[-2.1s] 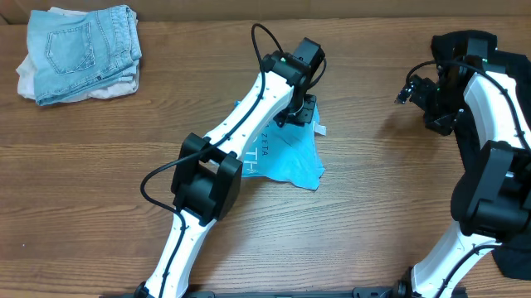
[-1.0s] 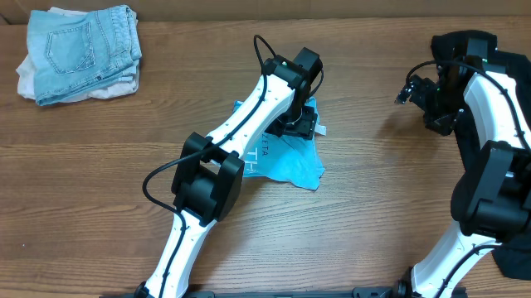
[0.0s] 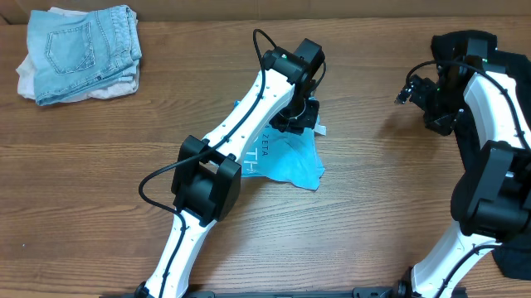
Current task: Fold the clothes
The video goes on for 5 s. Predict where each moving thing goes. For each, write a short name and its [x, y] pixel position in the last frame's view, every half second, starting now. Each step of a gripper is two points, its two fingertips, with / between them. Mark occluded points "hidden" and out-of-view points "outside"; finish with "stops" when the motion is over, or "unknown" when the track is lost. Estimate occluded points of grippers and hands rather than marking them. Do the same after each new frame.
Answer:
robot's left gripper: [300, 133]/[300, 133] [278, 132]/[307, 137] [280, 135]/[303, 140] [278, 134]/[297, 138] [279, 133]/[291, 135] [284, 133]/[293, 135] [286, 133]/[290, 134] [283, 132]/[287, 133] [284, 134]/[284, 134] [290, 133]/[290, 133] [279, 132]/[309, 139]

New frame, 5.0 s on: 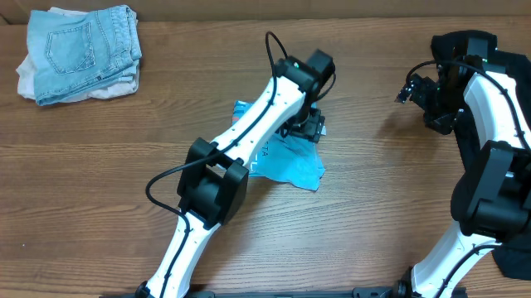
light blue printed t-shirt: [277, 140] [277, 140] [277, 140] [277, 140] [277, 140] [277, 140] [279, 139] [281, 138] [268, 130] [211, 88] [164, 52]
robot's left gripper: [279, 132]/[309, 139] [238, 88]/[279, 89] [180, 116]/[214, 102] [171, 107]/[212, 98] [198, 128]/[234, 121] [215, 146]/[242, 135] [238, 145]/[254, 135] [247, 140]/[260, 135] [240, 131]/[241, 131] [167, 77]/[169, 77] [135, 37]/[137, 37]

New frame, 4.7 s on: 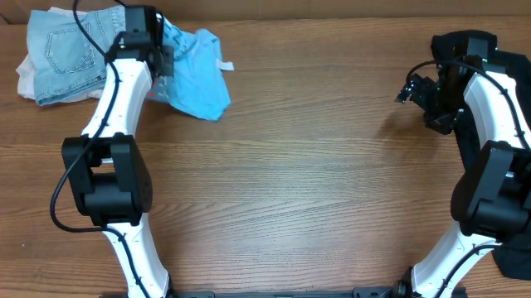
light blue printed t-shirt: [187, 71] [148, 40] [136, 34] [127, 34] [110, 37] [99, 44] [96, 44] [93, 45] stops
robot's left gripper: [153, 61]/[154, 61] [121, 22]/[124, 22] [94, 14]/[99, 13] [82, 24]/[87, 22] [52, 37]/[57, 34] [38, 67]/[55, 58] [23, 42]/[60, 26] [88, 29]/[107, 22] [95, 39]/[103, 35] [94, 42]/[100, 40] [84, 26]/[91, 23]

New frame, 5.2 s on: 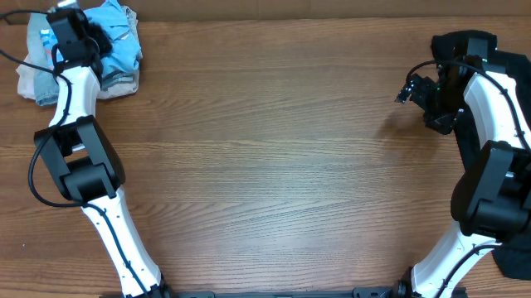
robot's left gripper: [84, 36]/[94, 32] [54, 49]/[73, 39] [17, 50]/[48, 32] [70, 27]/[98, 15] [85, 36]/[112, 25] [93, 28]/[93, 27] outside outside [109, 22]/[139, 3] [110, 34]/[149, 26] [104, 39]/[144, 40]

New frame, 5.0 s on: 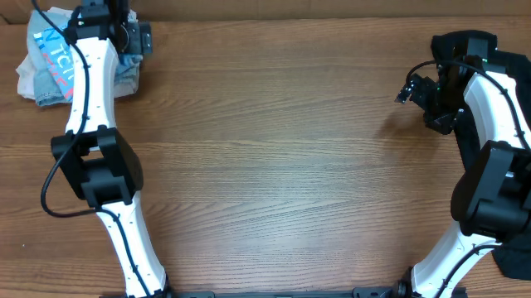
robot's left gripper: [104, 39]/[144, 40] [103, 51]/[142, 53] [103, 50]/[140, 51] [104, 51]/[139, 50] [106, 50]/[137, 49] [101, 43]/[133, 40] [103, 44]/[134, 43] [93, 42]/[127, 43] [98, 42]/[133, 43] [100, 43]/[134, 45] [99, 46]/[131, 48]

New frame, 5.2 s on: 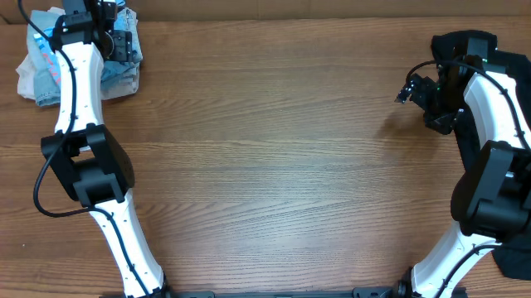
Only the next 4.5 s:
robot's left gripper: [97, 47]/[127, 48] [101, 47]/[128, 48] [115, 53]/[125, 54] [124, 49]/[124, 49] [139, 45]/[139, 45] [120, 42]/[159, 45] [110, 26]/[153, 18] [133, 92]/[177, 77] [153, 108]/[206, 107] [162, 108]/[214, 112]

